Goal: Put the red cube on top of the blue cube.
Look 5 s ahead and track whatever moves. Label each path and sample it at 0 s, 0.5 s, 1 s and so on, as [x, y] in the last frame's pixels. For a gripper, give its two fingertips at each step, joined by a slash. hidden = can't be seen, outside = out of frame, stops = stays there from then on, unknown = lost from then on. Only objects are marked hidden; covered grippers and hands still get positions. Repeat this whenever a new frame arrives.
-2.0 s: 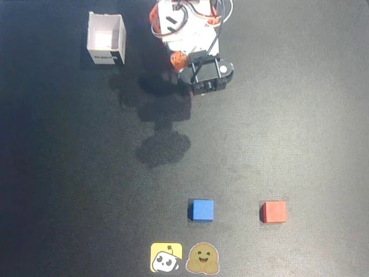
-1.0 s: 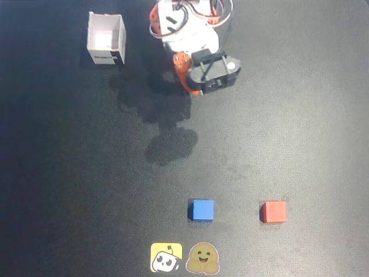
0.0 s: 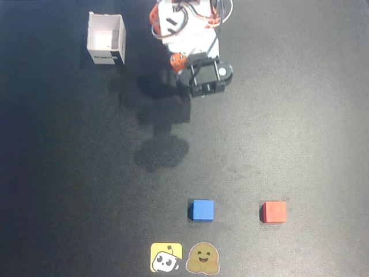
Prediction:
gripper: [199, 96]/[199, 96] [213, 118]/[207, 119] [237, 147]/[216, 153] [250, 163]/[221, 172] [258, 171]/[227, 180] [274, 181]/[244, 190] [289, 190]/[259, 199] [293, 199]/[264, 209] [294, 206]/[265, 215] [291, 208]/[263, 217] [291, 209]/[269, 215]

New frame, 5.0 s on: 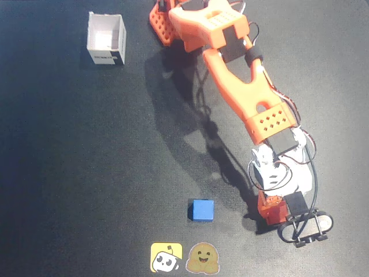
red cube: [277, 213] [279, 211] [266, 208] [245, 200] [220, 192] [202, 189] [199, 193] [200, 201] [201, 207] stops
gripper: [291, 209]/[269, 215] [288, 208]/[273, 211] [278, 208]/[263, 210] [256, 198]/[240, 200] [232, 191]/[215, 191] [212, 188]/[196, 187] [211, 199]/[195, 197] [212, 207]/[196, 205] stops

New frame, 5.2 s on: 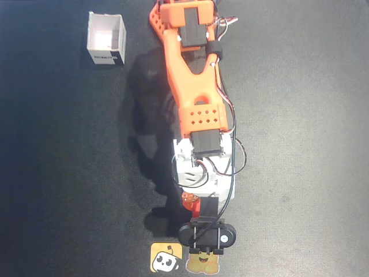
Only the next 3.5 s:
gripper: [213, 209]/[196, 208] [213, 209]/[184, 207] [216, 209]/[183, 207] [219, 183]/[185, 184] [210, 131]/[209, 131] [209, 104]/[209, 104] [208, 90]/[208, 90] [208, 90]/[208, 90]

